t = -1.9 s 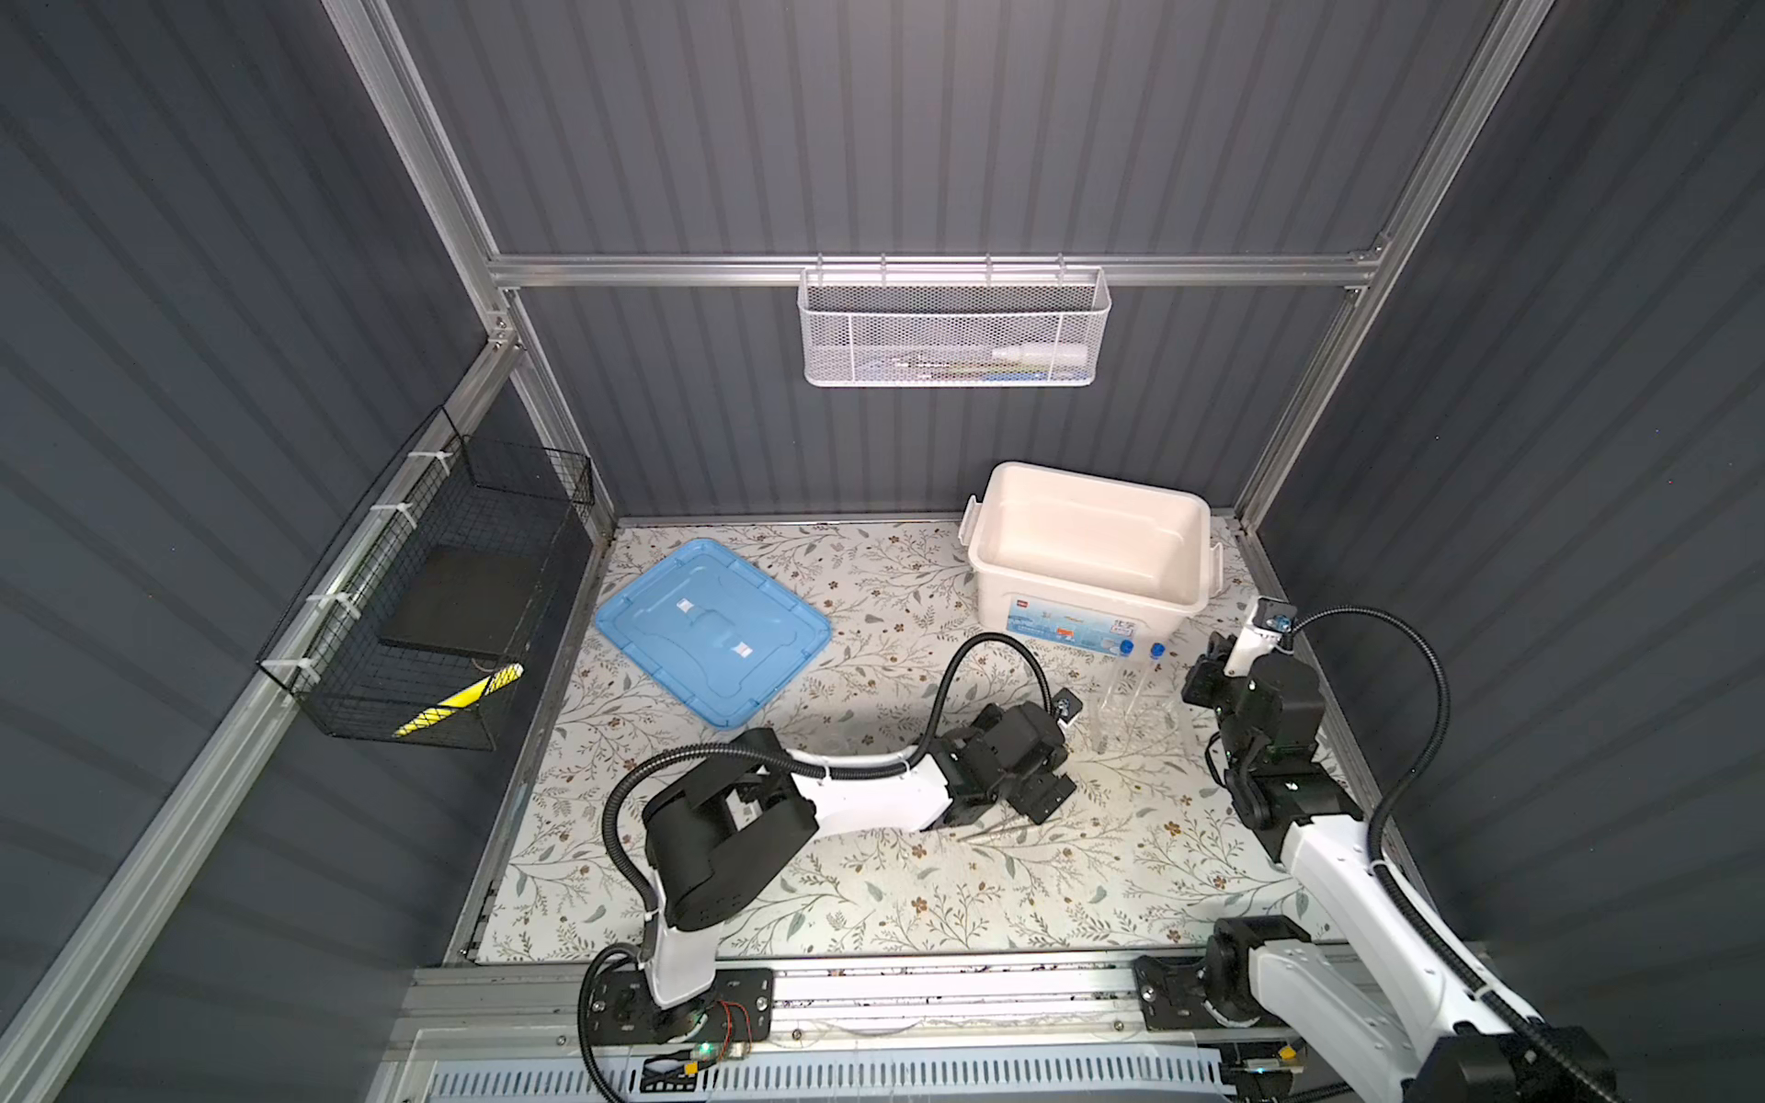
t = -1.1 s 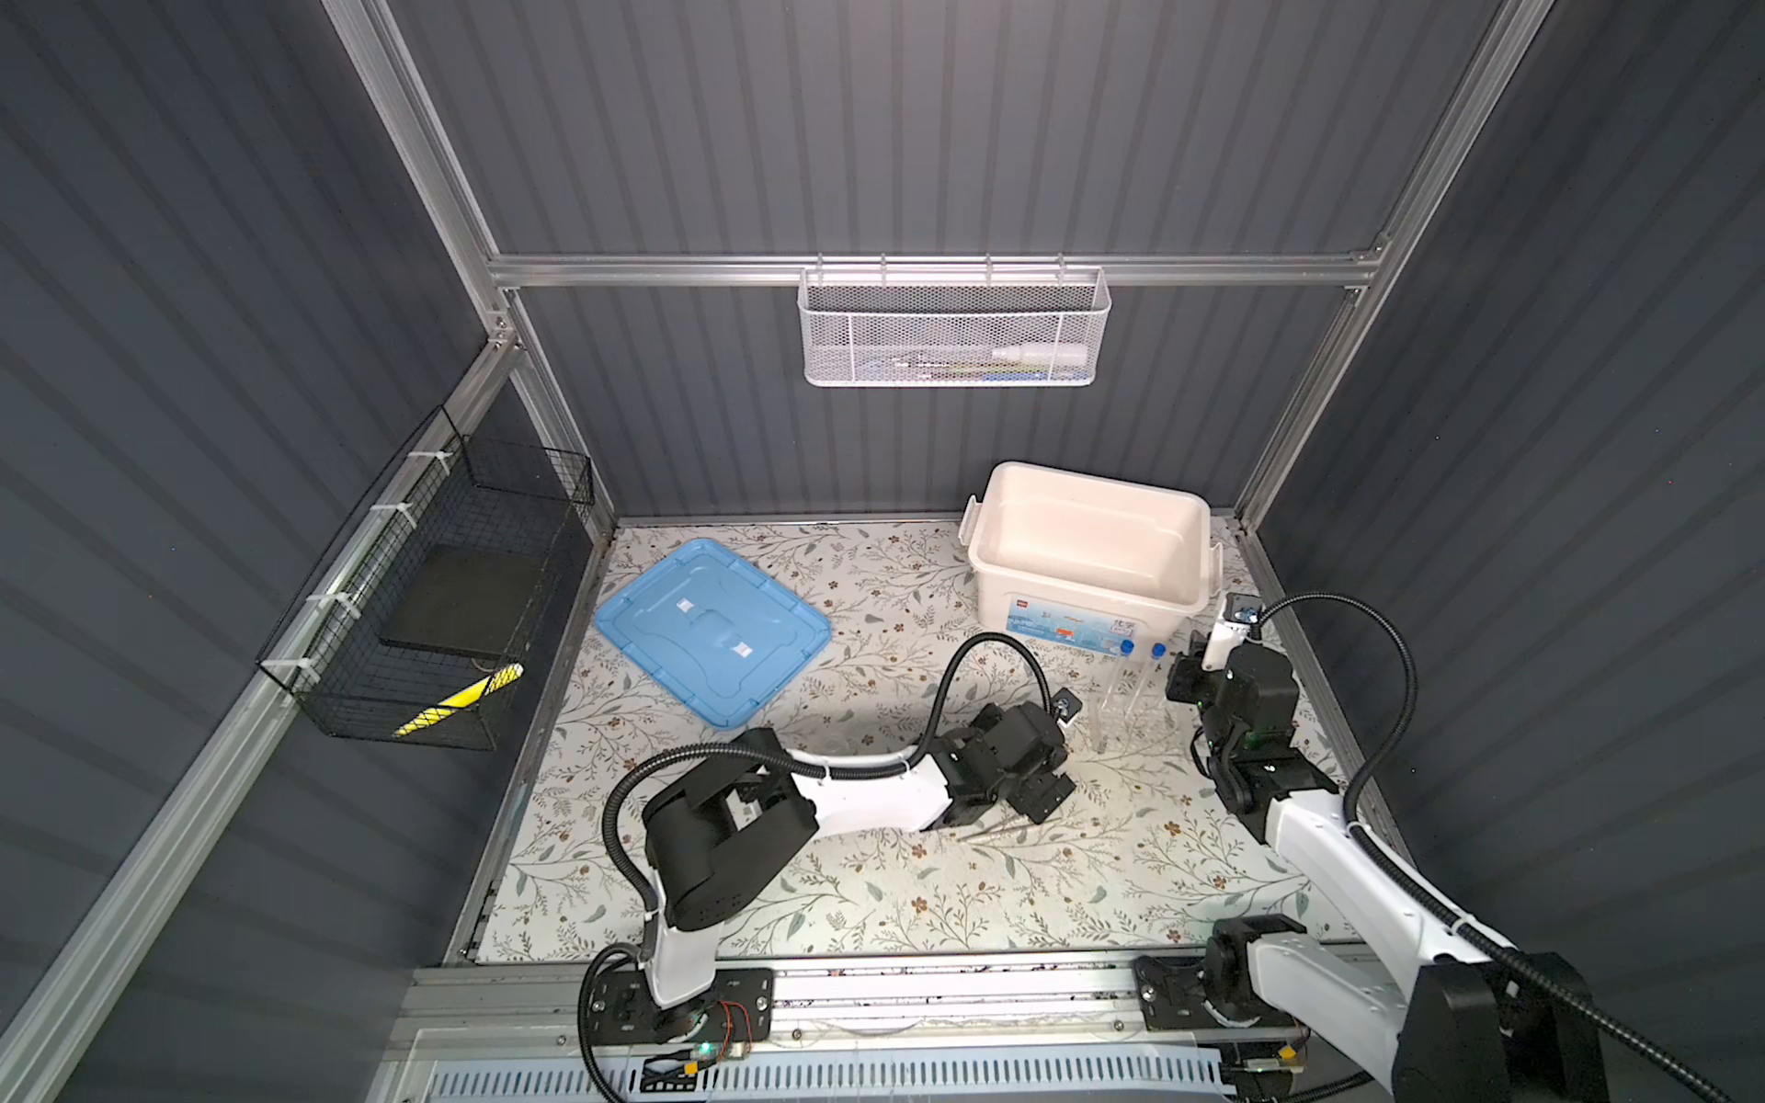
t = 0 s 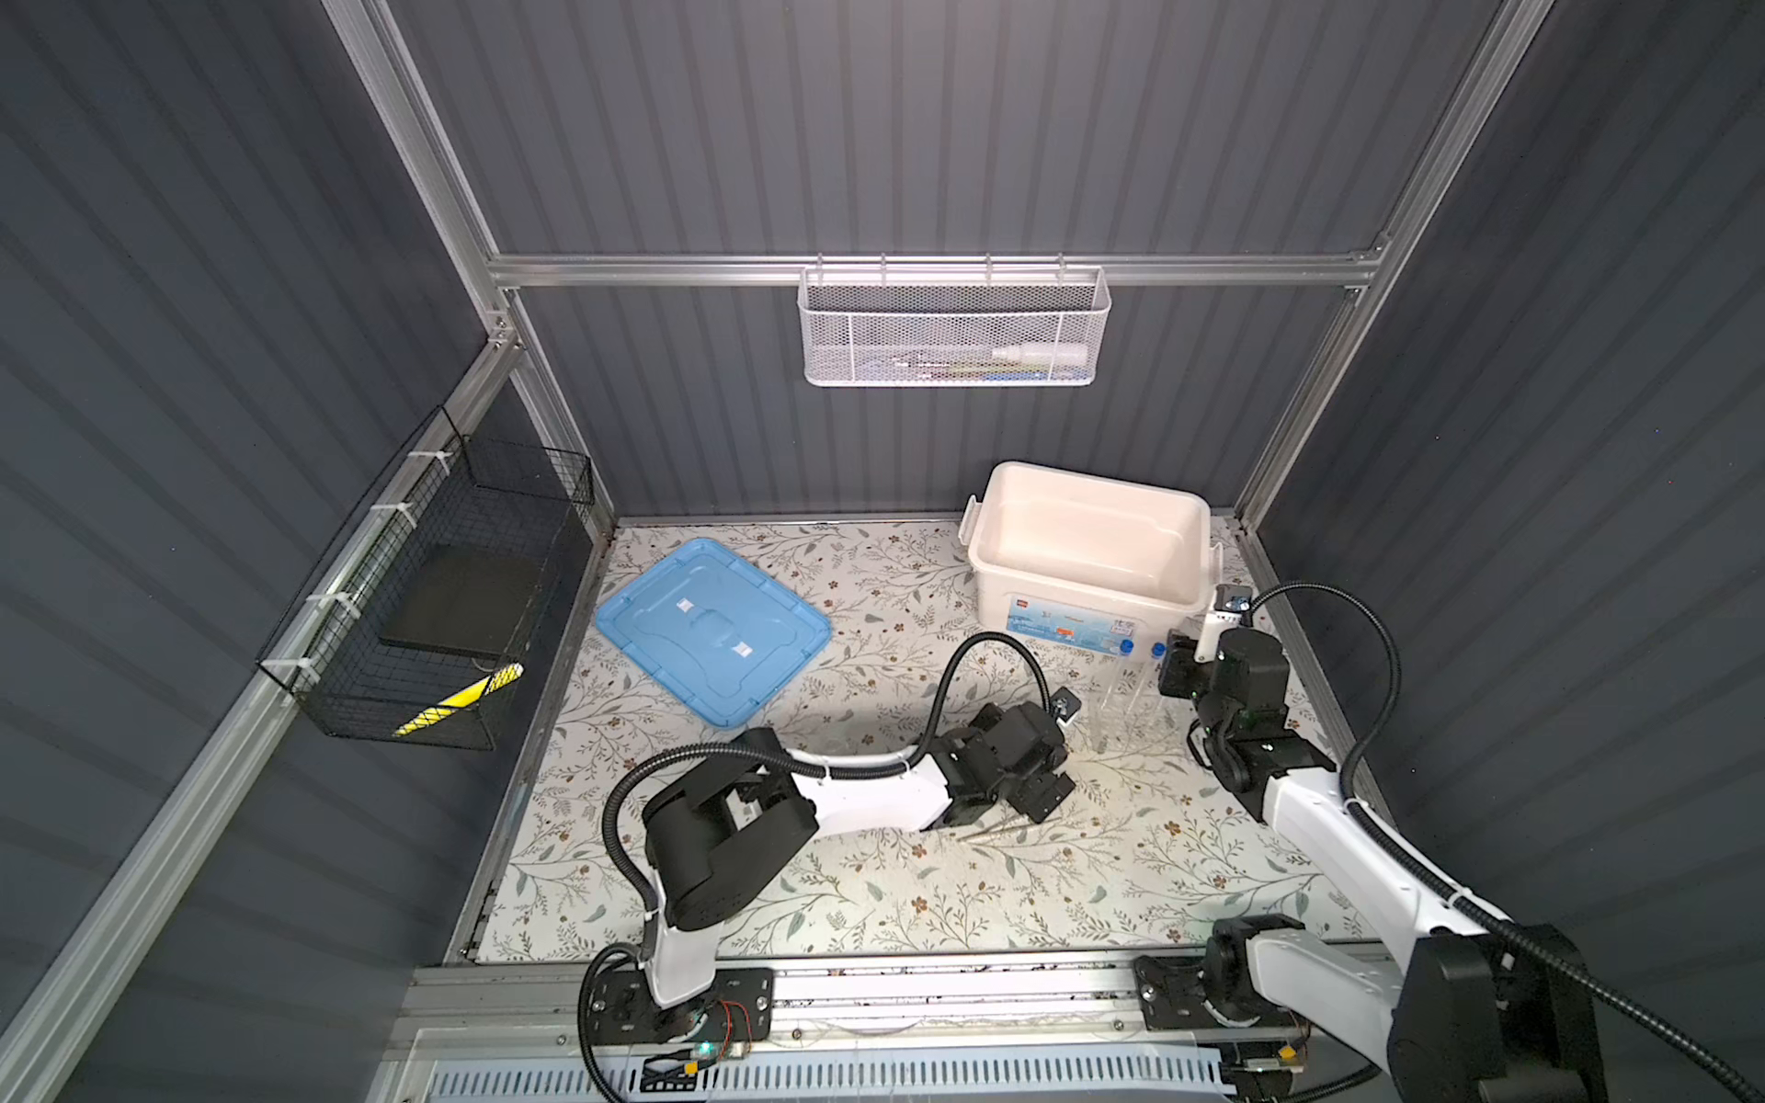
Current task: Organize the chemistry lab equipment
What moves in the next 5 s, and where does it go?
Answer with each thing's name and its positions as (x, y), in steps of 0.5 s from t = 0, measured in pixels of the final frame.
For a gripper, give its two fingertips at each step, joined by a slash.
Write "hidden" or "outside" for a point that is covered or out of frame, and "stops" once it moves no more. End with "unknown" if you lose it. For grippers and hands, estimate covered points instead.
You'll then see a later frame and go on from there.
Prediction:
white plastic bin: (1092, 554) (1092, 554) (1092, 554) (1092, 554) (1092, 554) (1084, 554) (1029, 557) (984, 573) (965, 583) stops
left gripper: (1048, 780)/(1034, 800) (1012, 756)/(1029, 791) (958, 718)/(1020, 779) (907, 694)/(992, 754) (855, 681)/(946, 736) (844, 684)/(932, 736) (827, 684)/(918, 733) (811, 688)/(904, 738) (794, 693)/(887, 742) (794, 708)/(873, 749) (823, 732)/(872, 758)
right gripper: (1166, 667)/(1164, 687) (1176, 639)/(1171, 665) (1190, 604)/(1182, 636) (1198, 571)/(1193, 597) (1191, 549)/(1189, 571) (1180, 557)/(1180, 574) (1133, 549)/(1133, 565) (1092, 551)/(1093, 568) (1069, 553)/(1073, 571) (1063, 546)/(1069, 570) (1068, 537)/(1076, 567)

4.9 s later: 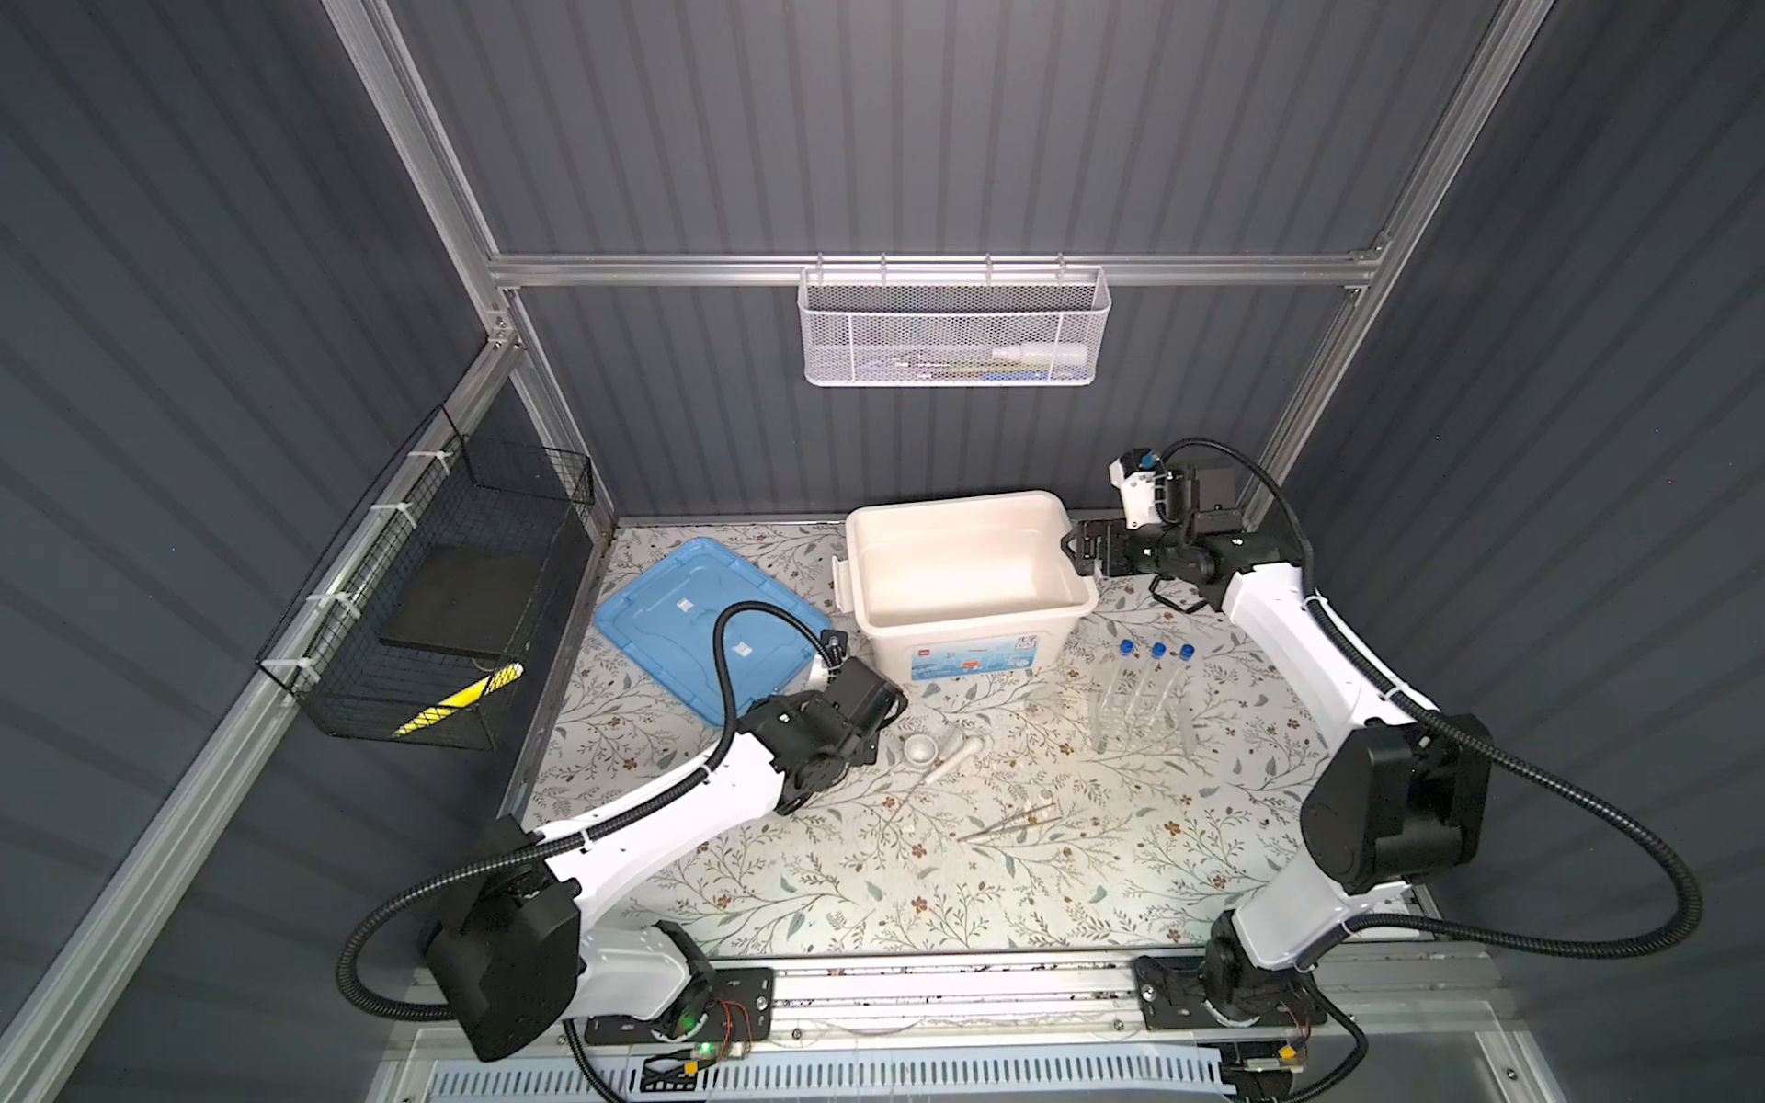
clear glass beaker: hidden hidden (860, 745) (860, 745) (860, 745) (860, 745) (858, 728) (863, 665) hidden hidden hidden
left gripper: (816, 725)/(872, 756) (836, 745)/(871, 763) (837, 748)/(869, 758) (841, 750)/(869, 758) (841, 750)/(869, 758) (841, 750)/(869, 758) (841, 731)/(872, 736) (847, 670)/(877, 676) (888, 613)/(914, 620) (903, 590)/(928, 598) (905, 593)/(930, 602)

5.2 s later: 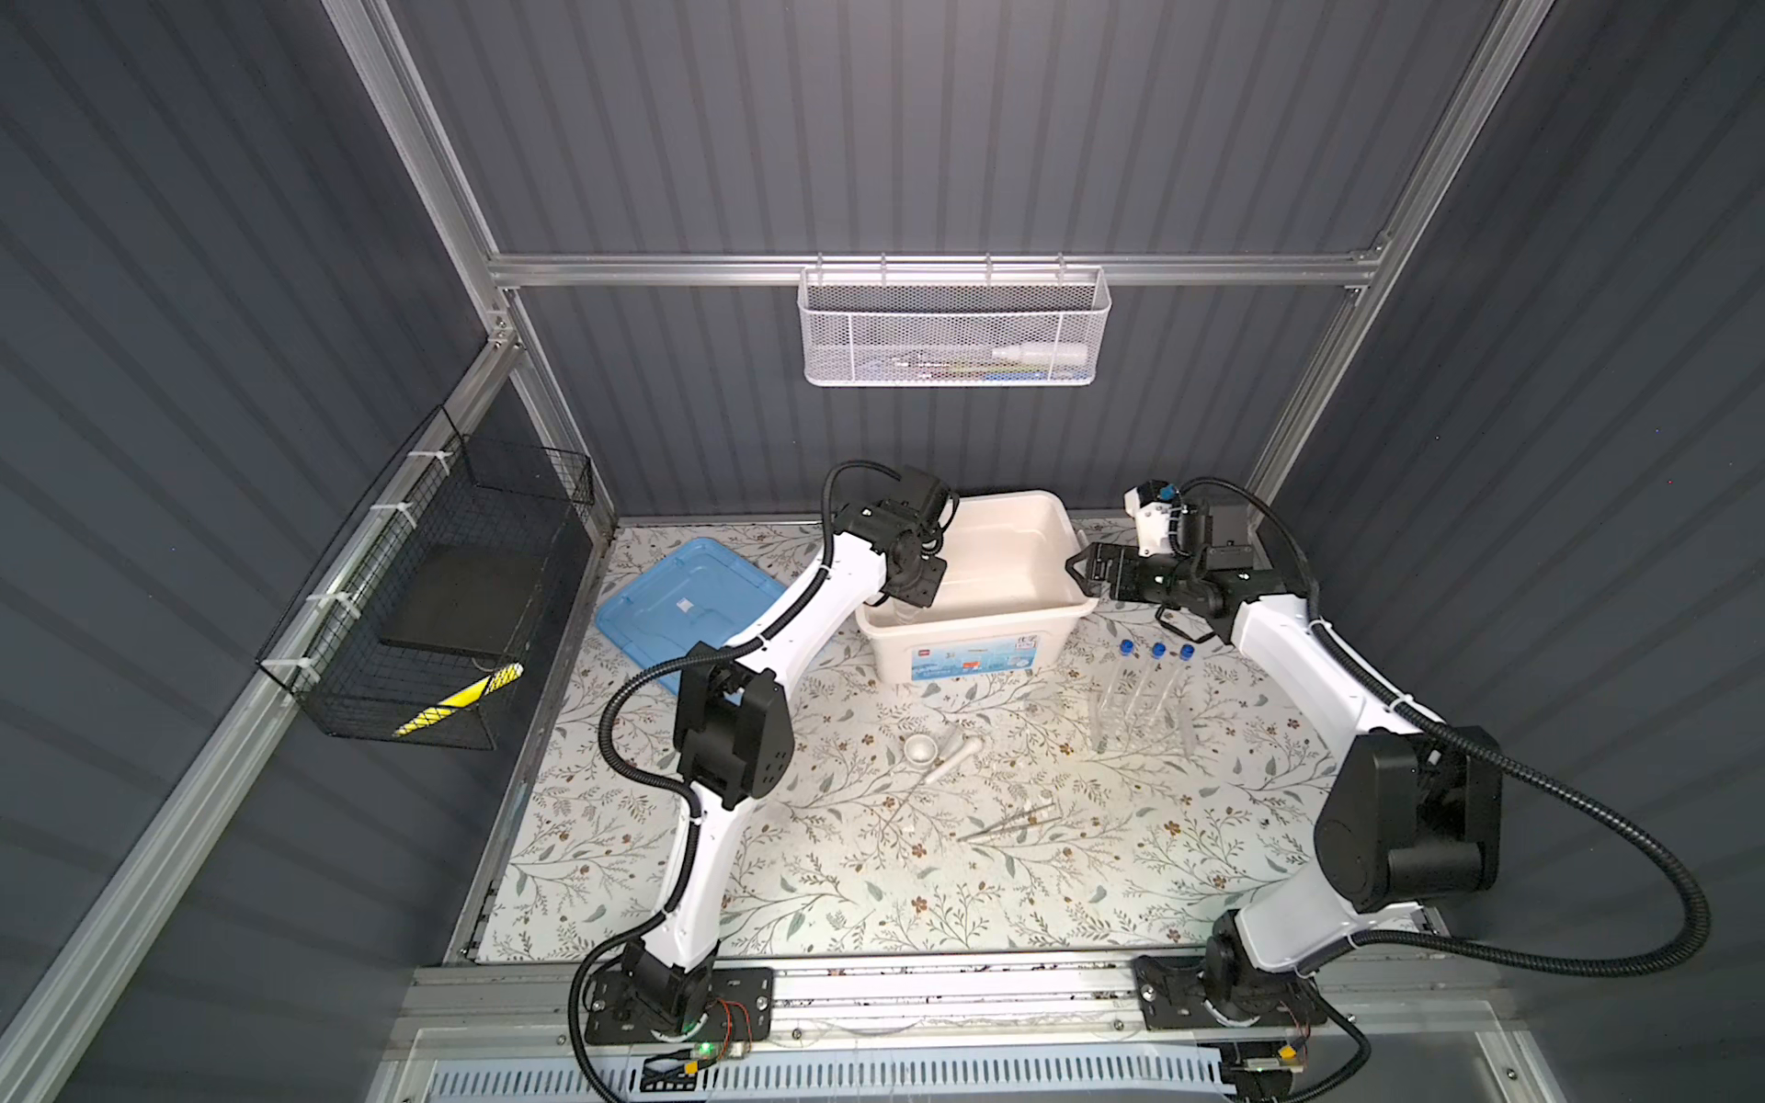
left gripper: (907, 596)/(932, 604) (907, 607)/(932, 615) (905, 612)/(932, 620) (905, 612)/(932, 620) (898, 608)/(939, 621) (897, 593)/(945, 608) (892, 583)/(940, 593) (863, 607)/(907, 615) (844, 651)/(885, 660) (836, 665)/(874, 673) (836, 665)/(874, 673)
right gripper: (1067, 563)/(1078, 590) (1067, 563)/(1078, 590) (1067, 563)/(1078, 590) (1067, 563)/(1078, 590) (1068, 569)/(1080, 600) (1059, 601)/(1071, 634) (1040, 647)/(1053, 682) (1020, 687)/(1031, 725) stops

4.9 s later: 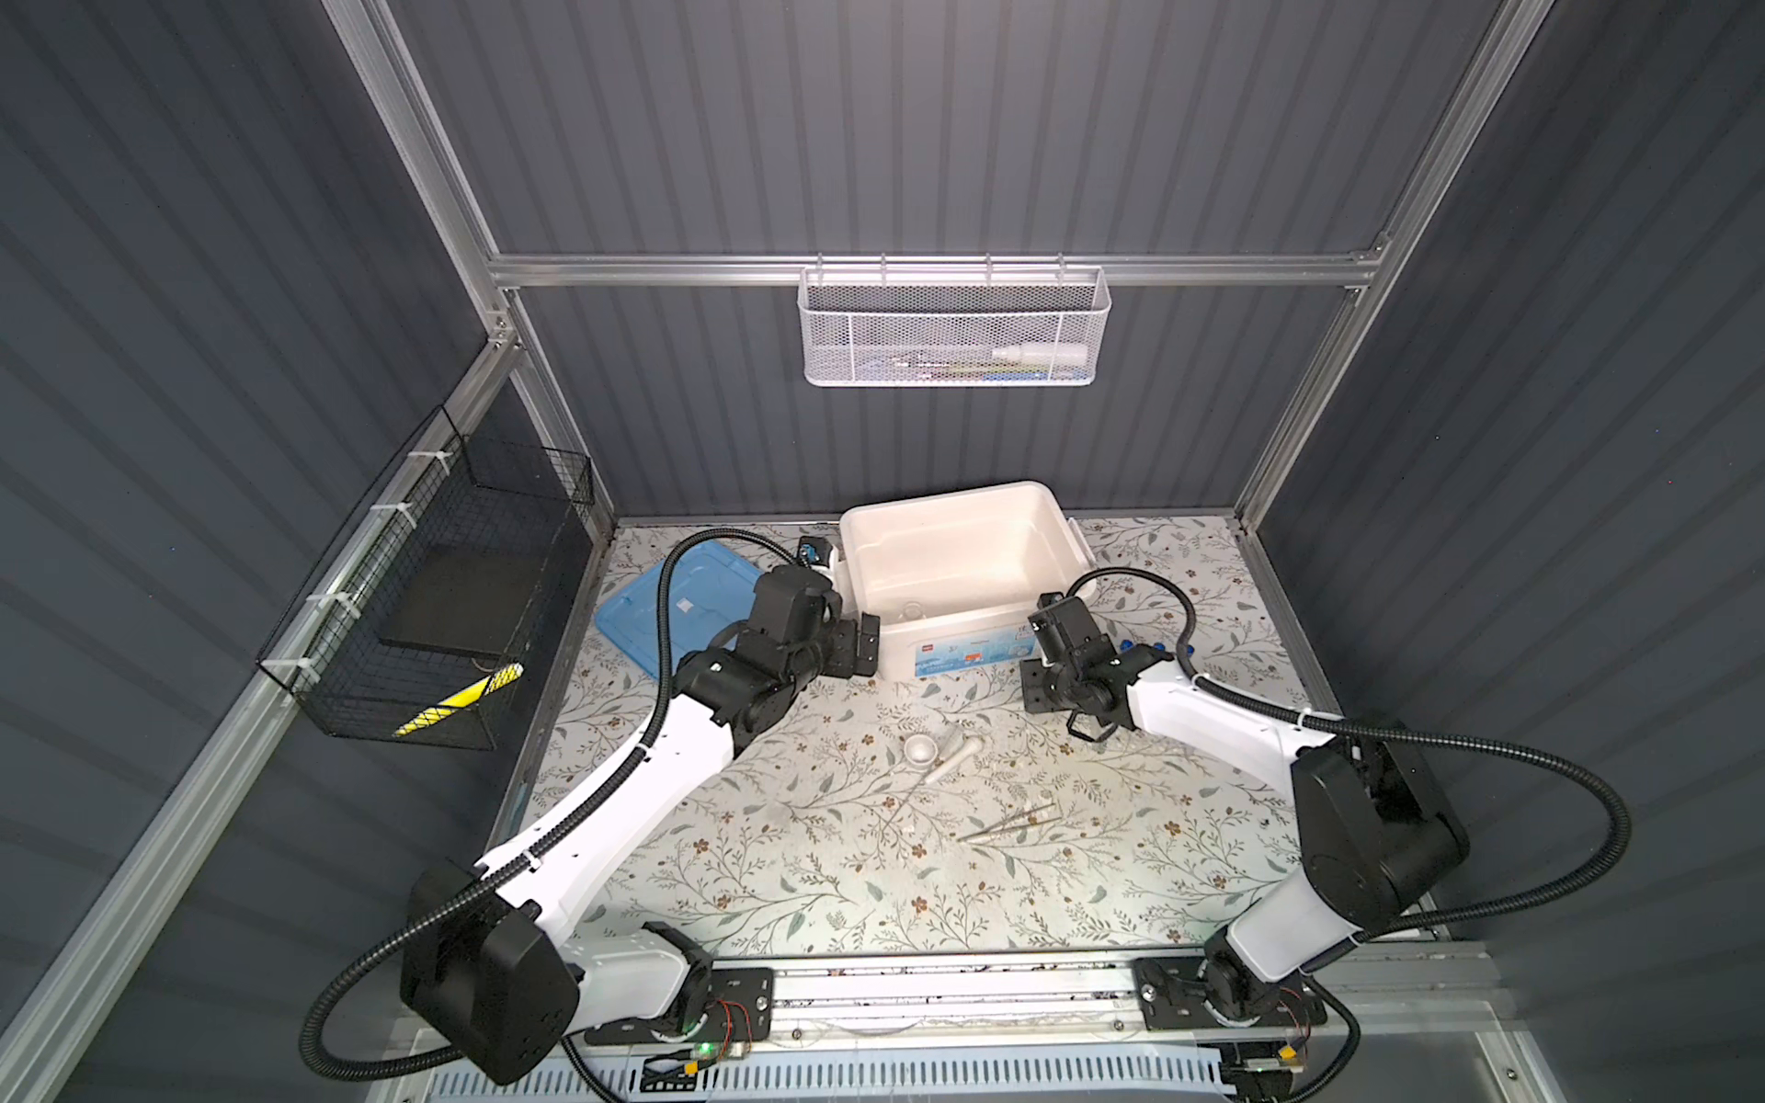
clear glass flask: (1045, 706) (1045, 706) (1045, 706) (1046, 704) (1051, 695) (1055, 658) (1042, 608) (1026, 577) hidden hidden hidden
right gripper: (1026, 676)/(1031, 711) (1026, 682)/(1031, 711) (1023, 687)/(1029, 711) (1026, 686)/(1032, 710) (1036, 679)/(1041, 704) (1041, 642)/(1047, 668) (1029, 591)/(1037, 618) (1015, 561)/(1023, 586) (1008, 561)/(1016, 585) (1003, 570)/(1011, 593) (1001, 575)/(1009, 597)

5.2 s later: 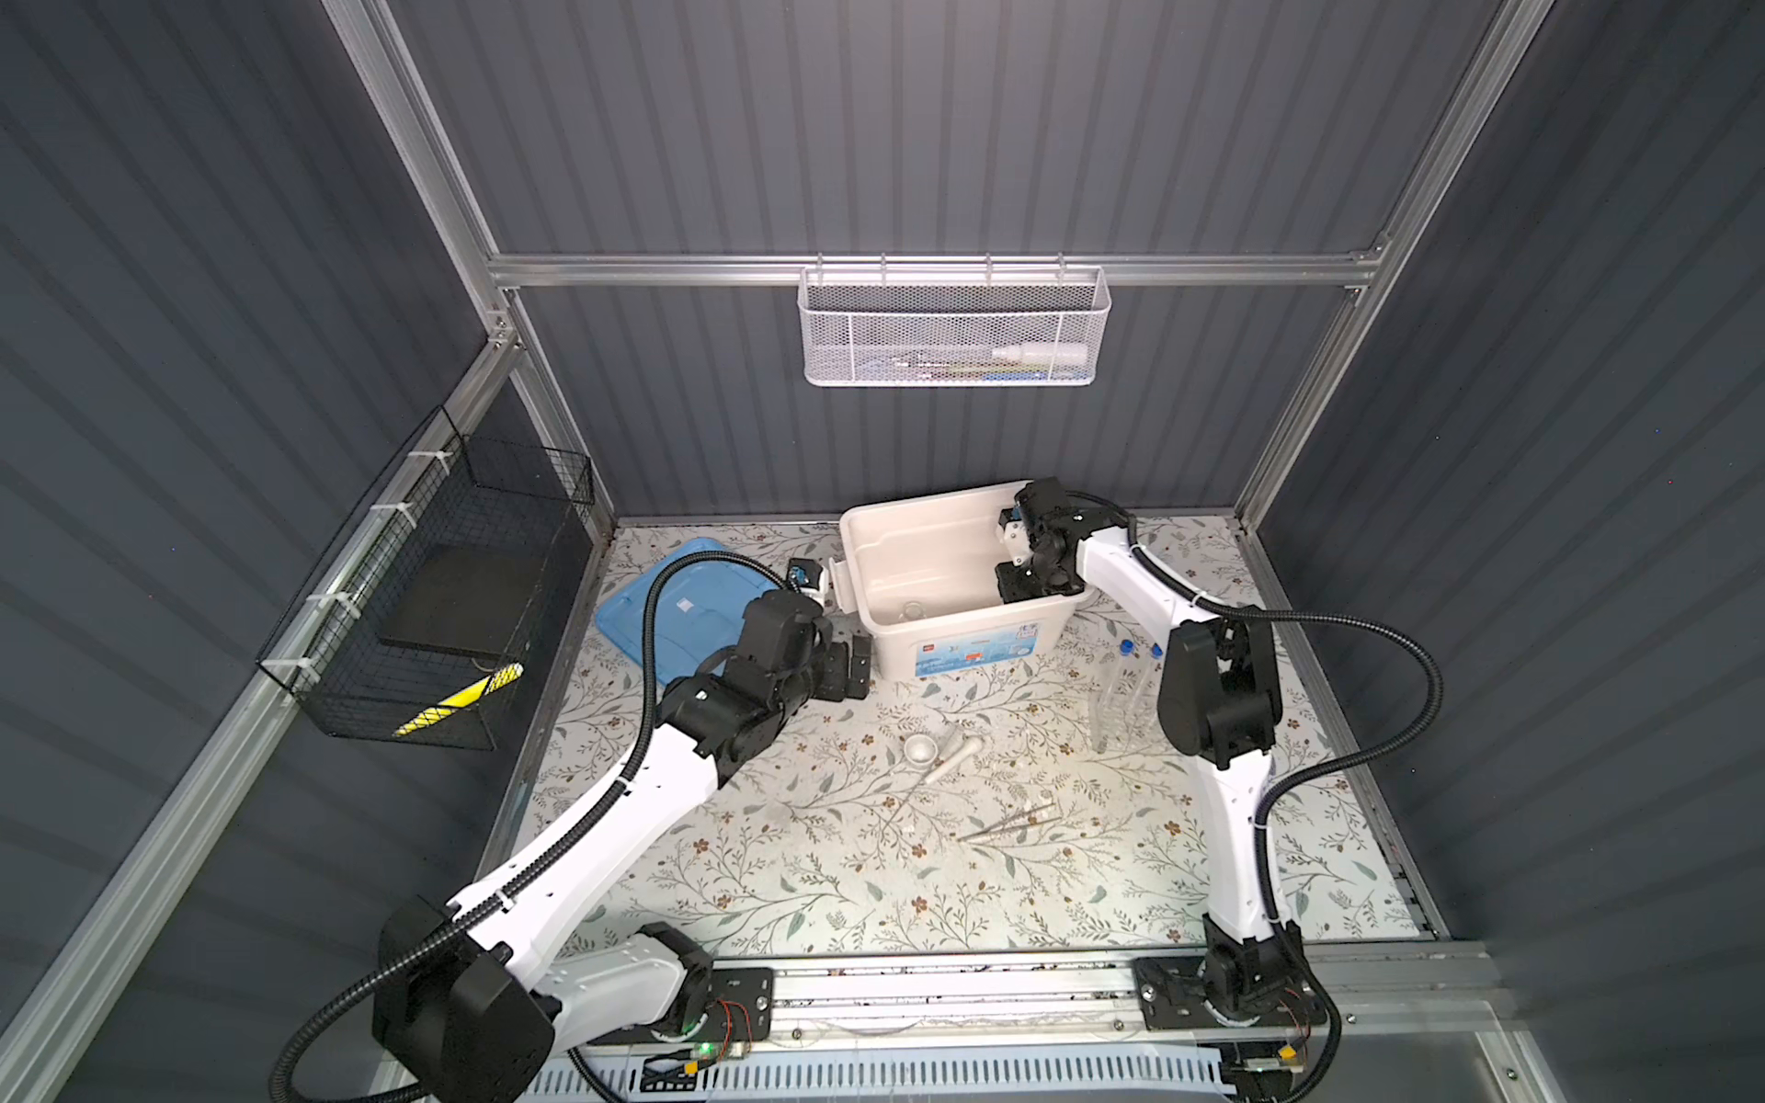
left gripper: (827, 687)/(866, 695) (860, 728)/(899, 743) (887, 759)/(924, 778) (900, 769)/(935, 786) (905, 764)/(940, 780) (906, 760)/(939, 777) (907, 756)/(938, 773) (910, 753)/(935, 768) (910, 753)/(933, 764) stops

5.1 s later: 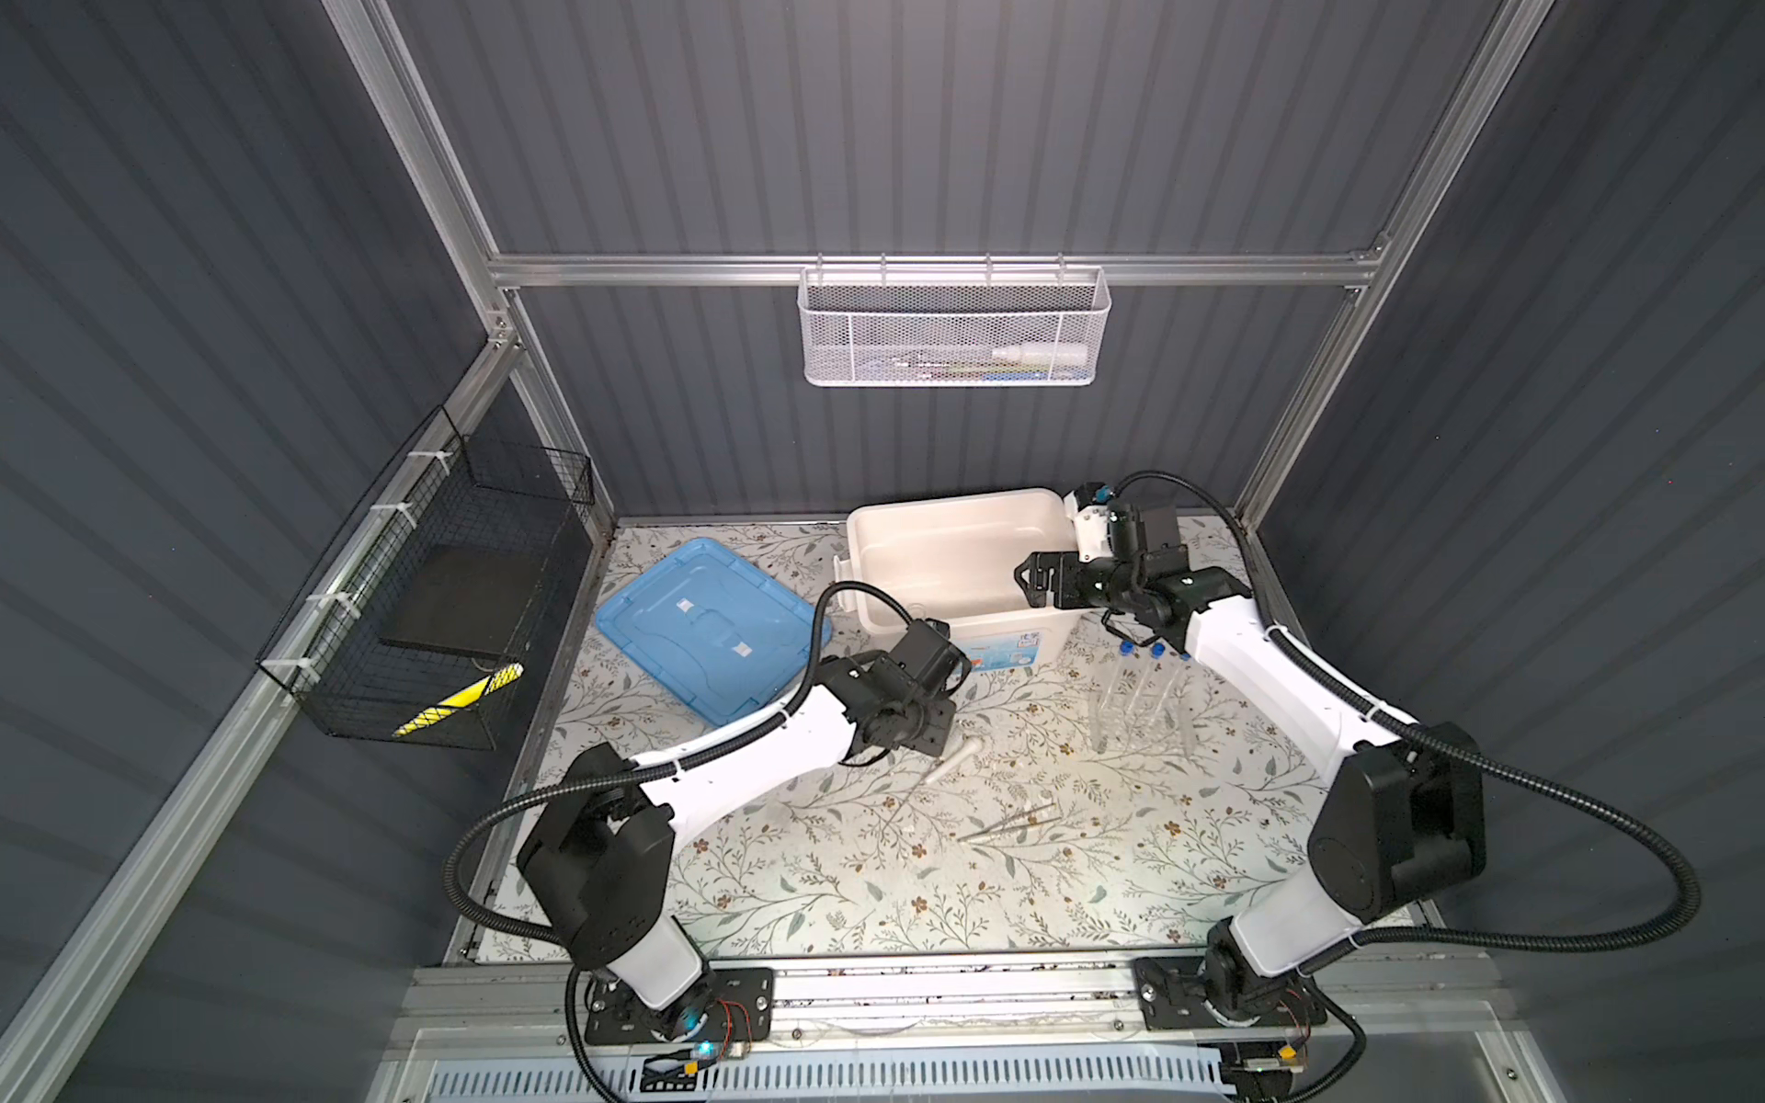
left gripper: (918, 736)/(940, 747) (921, 678)/(943, 689) (916, 615)/(938, 623) (914, 584)/(936, 592) (910, 581)/(932, 589) (907, 584)/(929, 594) (907, 588)/(934, 600) (907, 584)/(944, 599) (920, 588)/(960, 606) (918, 646)/(954, 666) (908, 735)/(940, 756)
right gripper: (1020, 565)/(1026, 601) (1023, 571)/(1031, 607) (1022, 580)/(1034, 614) (1020, 582)/(1034, 618) (1018, 584)/(1032, 620) (1018, 585)/(1031, 620) (1019, 587)/(1033, 623) (1022, 593)/(1038, 629) (1033, 602)/(1049, 639) (1054, 612)/(1068, 651) (1066, 615)/(1080, 654)

